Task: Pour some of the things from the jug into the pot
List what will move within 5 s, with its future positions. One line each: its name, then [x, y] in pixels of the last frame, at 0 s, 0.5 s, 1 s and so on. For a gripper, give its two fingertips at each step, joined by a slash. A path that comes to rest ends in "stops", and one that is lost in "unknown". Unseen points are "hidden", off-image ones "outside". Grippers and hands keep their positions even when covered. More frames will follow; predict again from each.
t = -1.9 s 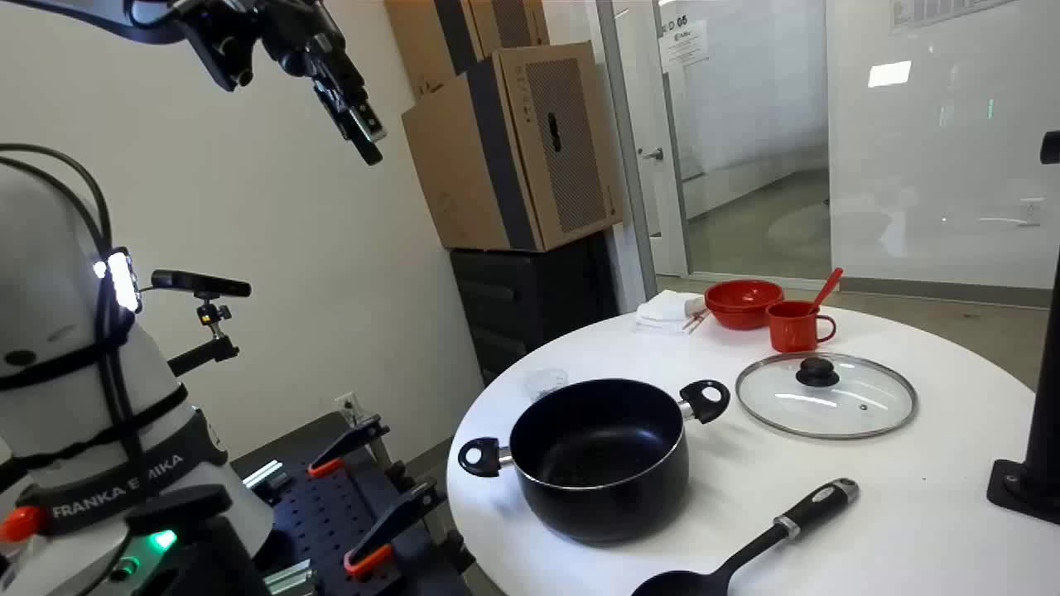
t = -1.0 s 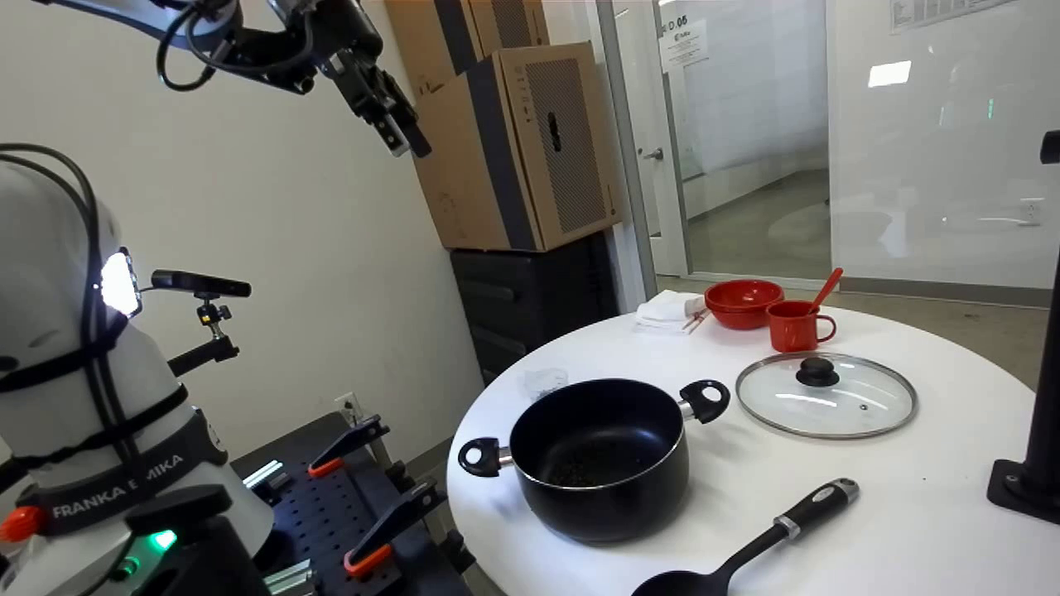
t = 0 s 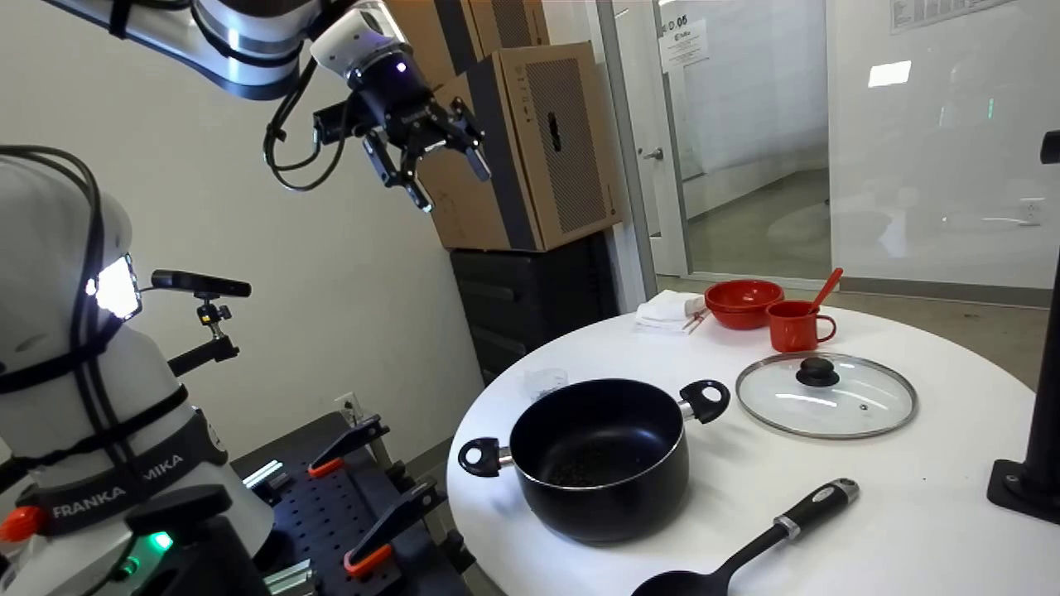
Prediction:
gripper: [438, 206]/[489, 177] [441, 211]/[494, 182] [460, 251]/[510, 218] [499, 275]/[545, 243] [500, 309]/[544, 285] [502, 336]/[542, 315] [500, 342]/[541, 321] [502, 354]/[540, 333] [512, 358]/[545, 336] [521, 380]/[551, 357] [523, 383]/[552, 360]

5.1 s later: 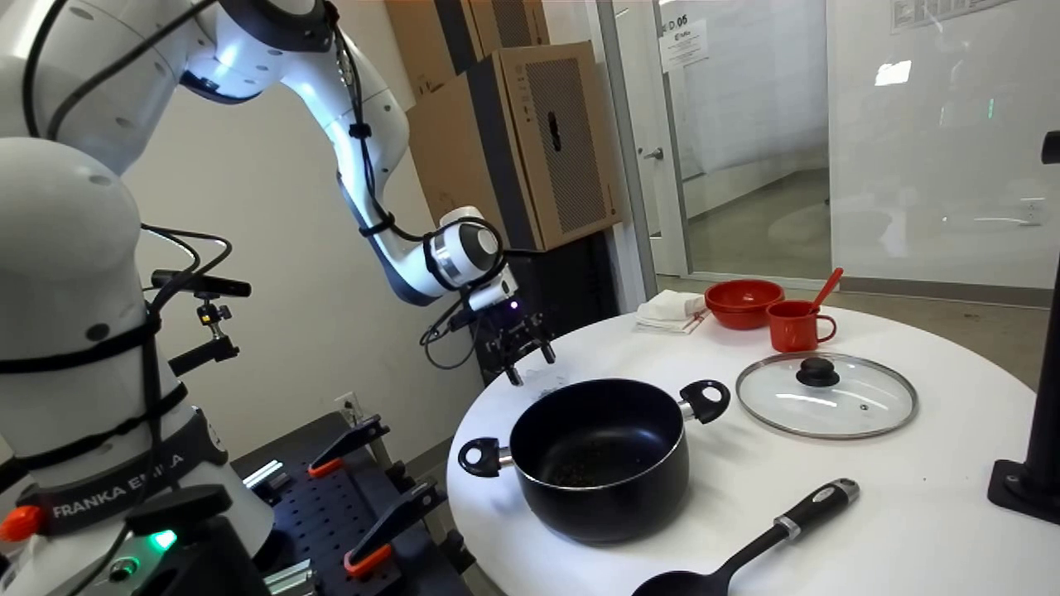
clear plastic measuring jug: [548, 394] [548, 394] [545, 388] [537, 359] [539, 312] [539, 285] [517, 306] [493, 312] [501, 302] [515, 315] [528, 332]
gripper: [522, 383]/[551, 361] [526, 381]/[544, 368] [531, 379]/[539, 373] [518, 345]/[527, 339] [514, 288]/[524, 283] [521, 267]/[533, 262] [497, 282]/[510, 277] [473, 283]/[486, 280] [491, 267]/[505, 268] [509, 277]/[523, 277] [524, 302]/[536, 301]

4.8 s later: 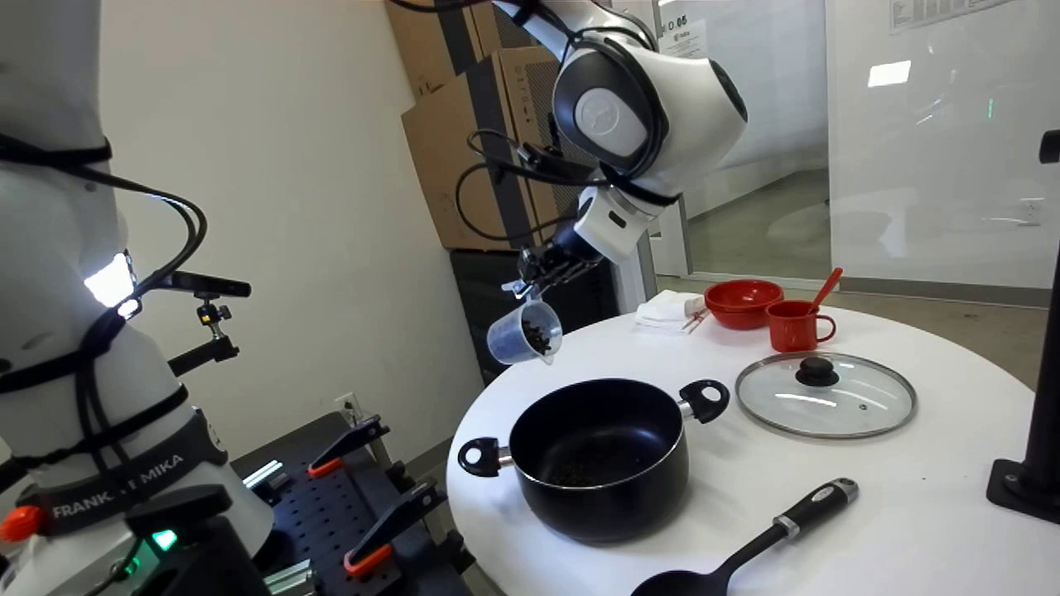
clear plastic measuring jug: [525, 333] [533, 330] [538, 325] [543, 320] [544, 318] [538, 326] [544, 335] [560, 332] [555, 324] [554, 319] [550, 344]
gripper: [518, 297]/[531, 296] [530, 297]/[542, 296] [543, 291]/[556, 290] [551, 287]/[564, 287] [549, 285]/[562, 286] [539, 293]/[551, 296] [545, 304]/[558, 308] [557, 305]/[570, 306] [536, 302]/[548, 299] [529, 302]/[538, 296] [529, 336]/[537, 329]

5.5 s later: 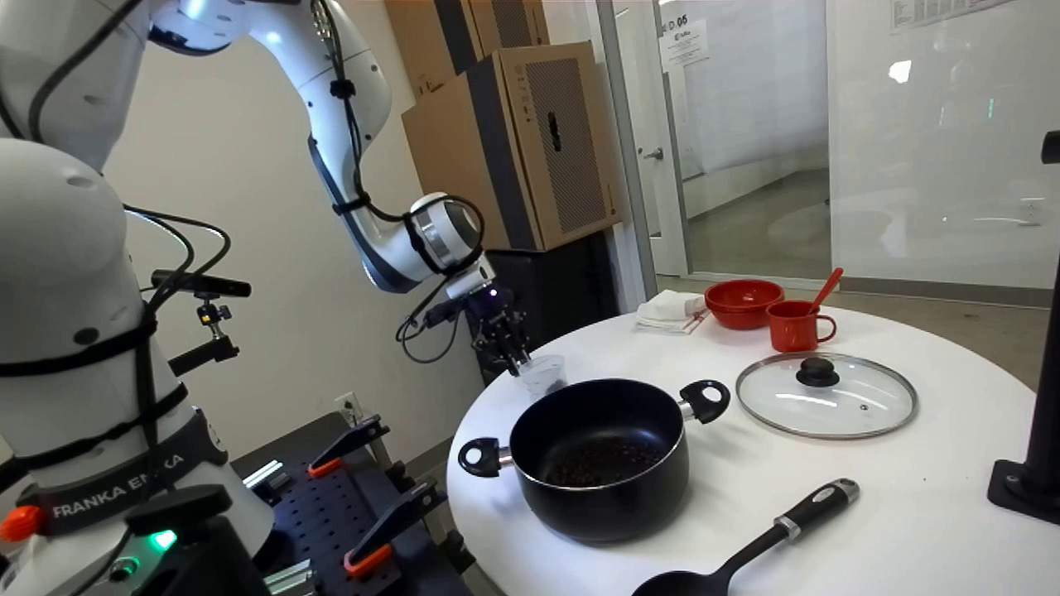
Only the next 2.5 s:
clear plastic measuring jug: [543, 381] [531, 400] stops
gripper: [521, 372]/[529, 365] [508, 393]/[516, 386] [506, 396]/[514, 389] [501, 390]/[517, 377] [490, 370]/[518, 349] [496, 306]/[529, 285]

